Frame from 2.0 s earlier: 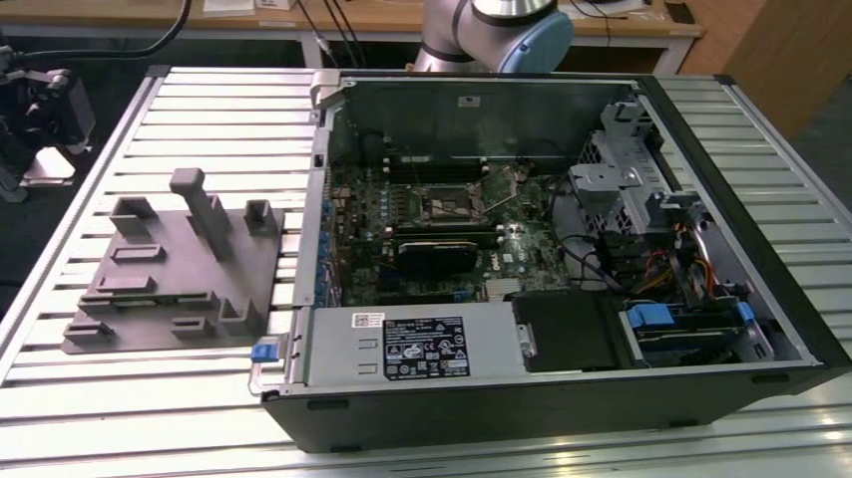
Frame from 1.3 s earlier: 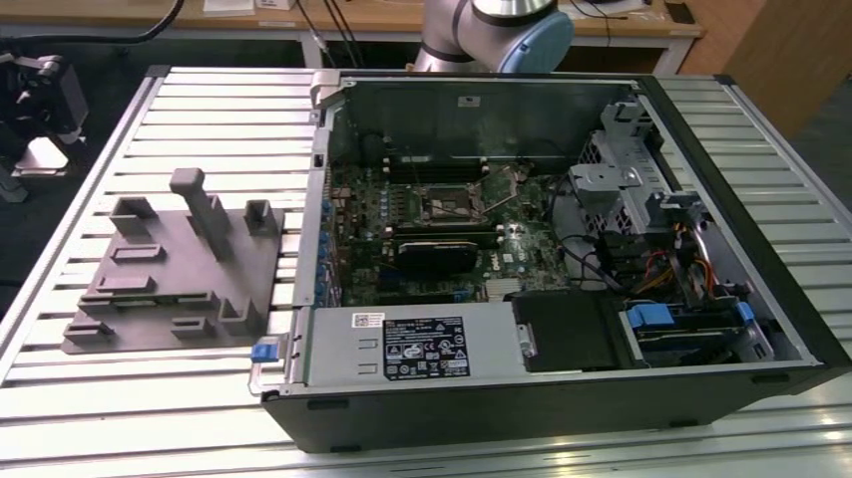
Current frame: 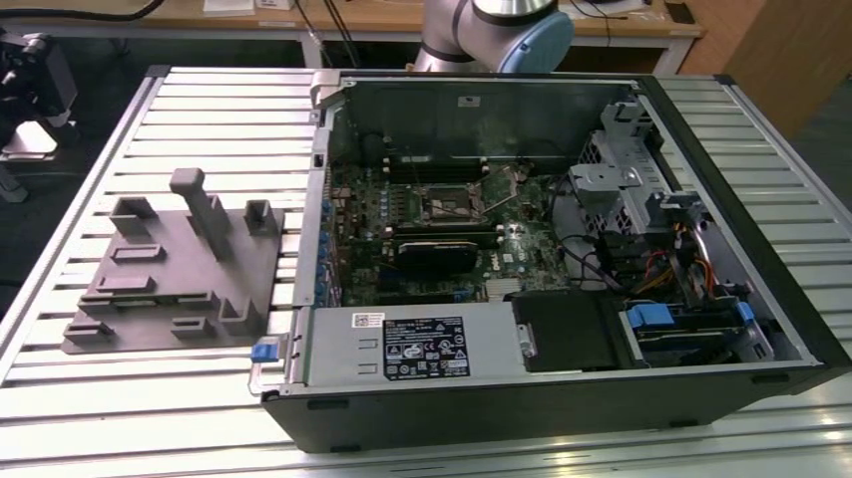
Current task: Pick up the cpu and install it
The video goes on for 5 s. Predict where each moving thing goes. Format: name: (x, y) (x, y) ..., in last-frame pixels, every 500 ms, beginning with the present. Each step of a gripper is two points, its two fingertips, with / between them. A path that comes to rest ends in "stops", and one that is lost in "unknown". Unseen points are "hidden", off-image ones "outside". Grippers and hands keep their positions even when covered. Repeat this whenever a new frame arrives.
silver CPU chip: (28, 139) (25, 134) (23, 129) (23, 128) (24, 126) (24, 125) (27, 125) (33, 125) (39, 125) (47, 125) (56, 125)
gripper: (82, 162)/(34, 163) (79, 156)/(30, 158) (75, 151)/(26, 152) (74, 148)/(24, 150) (74, 148)/(24, 150) (78, 148)/(29, 150) (83, 148)/(33, 150) (88, 148)/(38, 150) (94, 148)/(45, 149) (101, 148)/(51, 149) (108, 147)/(58, 149)

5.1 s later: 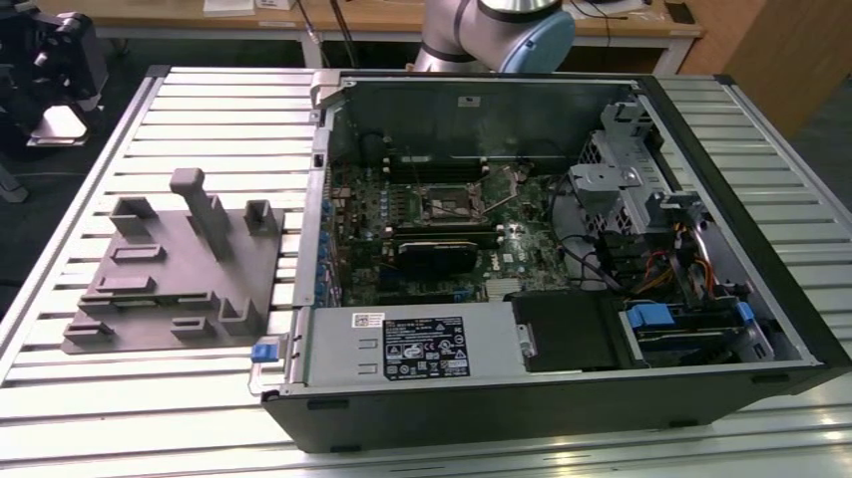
silver CPU chip: (57, 125) (66, 125) (74, 125) (82, 125) (89, 125) (96, 125) (104, 125) (111, 125) (118, 125) (124, 125) (130, 125)
gripper: (109, 147)/(60, 149) (116, 147)/(67, 149) (123, 147)/(74, 149) (131, 147)/(82, 149) (137, 147)/(89, 148) (144, 147)/(95, 148) (151, 146)/(102, 148) (158, 146)/(109, 148) (164, 146)/(115, 148) (170, 146)/(122, 148) (176, 146)/(128, 147)

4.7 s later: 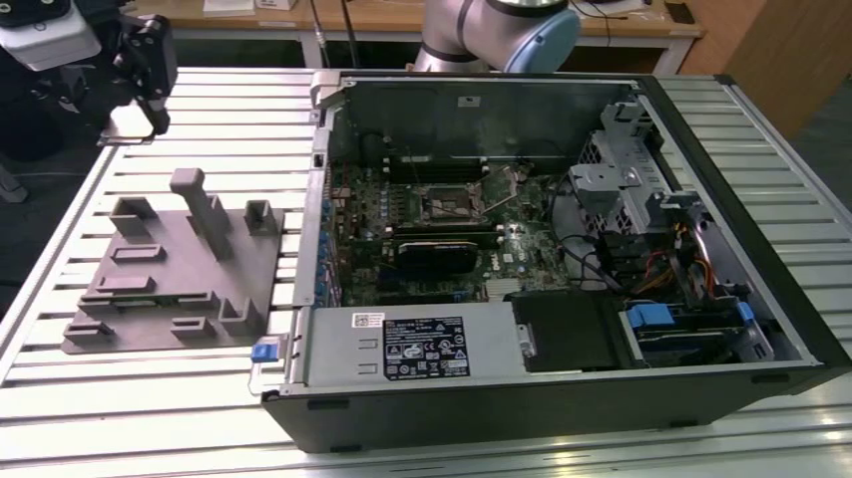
silver CPU chip: (126, 125) (133, 125) (140, 125) (147, 125) (154, 125) (161, 125) (168, 125) (174, 125) (180, 125) (187, 125) (194, 125)
gripper: (172, 146)/(124, 147) (179, 146)/(130, 147) (184, 146)/(136, 147) (191, 145)/(143, 147) (197, 145)/(149, 147) (202, 145)/(155, 147) (209, 145)/(162, 147) (216, 145)/(168, 146) (222, 145)/(174, 146) (228, 144)/(181, 146) (235, 144)/(187, 146)

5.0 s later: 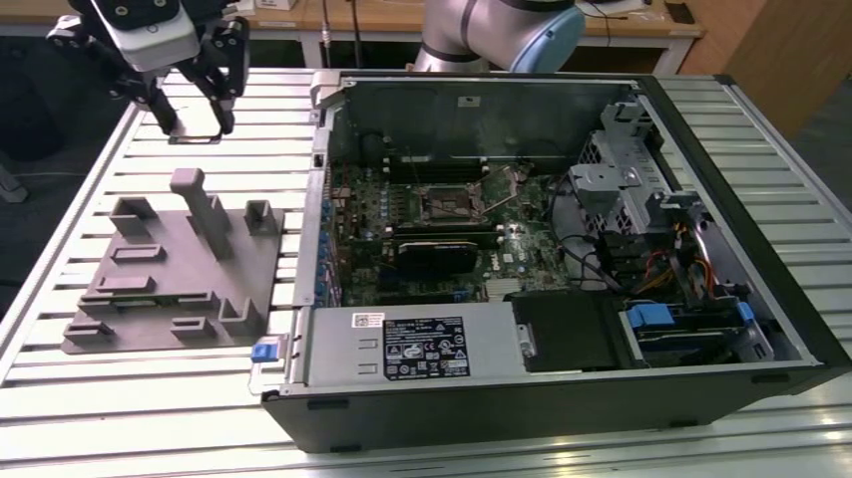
silver CPU chip: (194, 125) (204, 125) (214, 125) (224, 125) (237, 125) (250, 125) (262, 125) (276, 125) (290, 124) (304, 124) (318, 124)
gripper: (235, 144)/(187, 146) (242, 144)/(195, 146) (251, 144)/(204, 146) (262, 144)/(215, 145) (274, 143)/(228, 145) (285, 143)/(239, 145) (297, 143)/(250, 144) (309, 142)/(263, 144) (322, 142)/(276, 144) (335, 142)/(289, 143) (348, 142)/(302, 143)

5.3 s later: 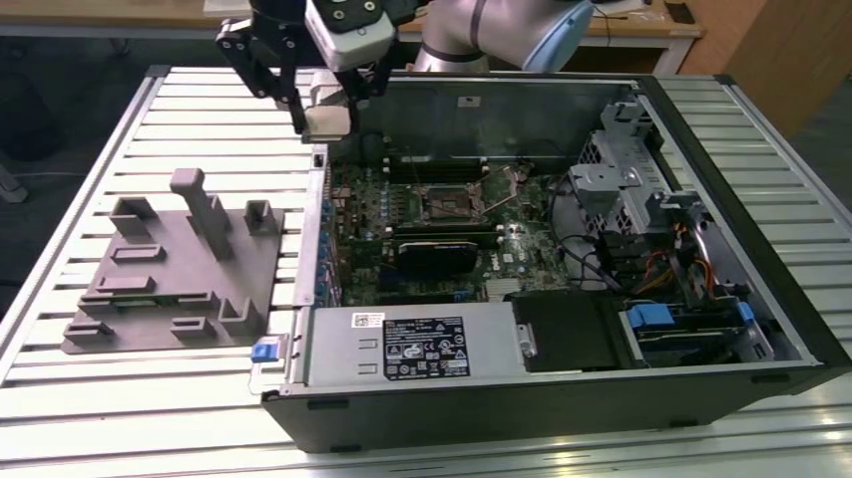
silver CPU chip: (326, 123) (342, 123) (356, 123) (371, 123) (386, 123) (399, 123) (413, 123) (432, 127) (439, 132) (443, 138) (446, 144)
gripper: (356, 141)/(311, 143) (370, 141)/(324, 143) (384, 141)/(339, 142) (398, 140)/(353, 142) (411, 140)/(366, 142) (424, 140)/(380, 141) (436, 139)/(392, 141) (447, 139)/(403, 141) (459, 147)/(416, 149) (464, 153)/(421, 155) (466, 159)/(425, 161)

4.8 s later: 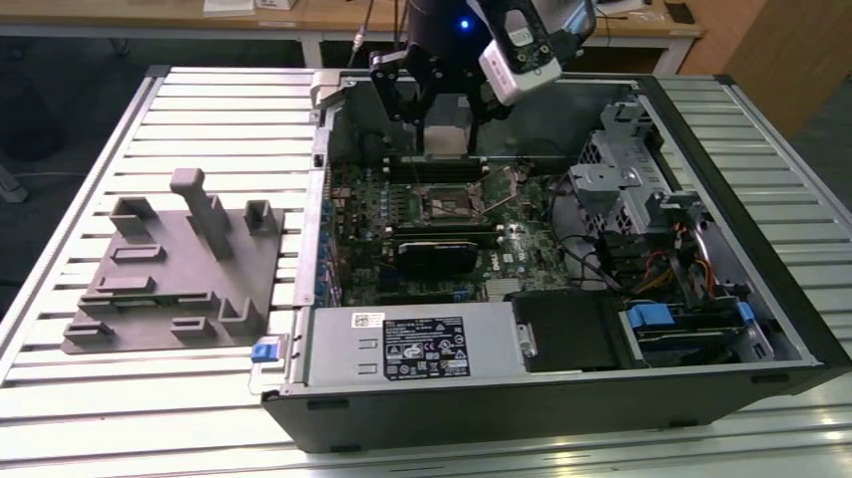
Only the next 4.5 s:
silver CPU chip: (445, 142) (448, 147) (452, 151) (455, 154) (455, 159) (455, 164) (455, 168) stops
gripper: (465, 157)/(423, 158) (468, 162)/(427, 163) (471, 164)/(431, 165) (474, 165)/(434, 167) (474, 170)/(435, 172) (474, 176)/(435, 177) stops

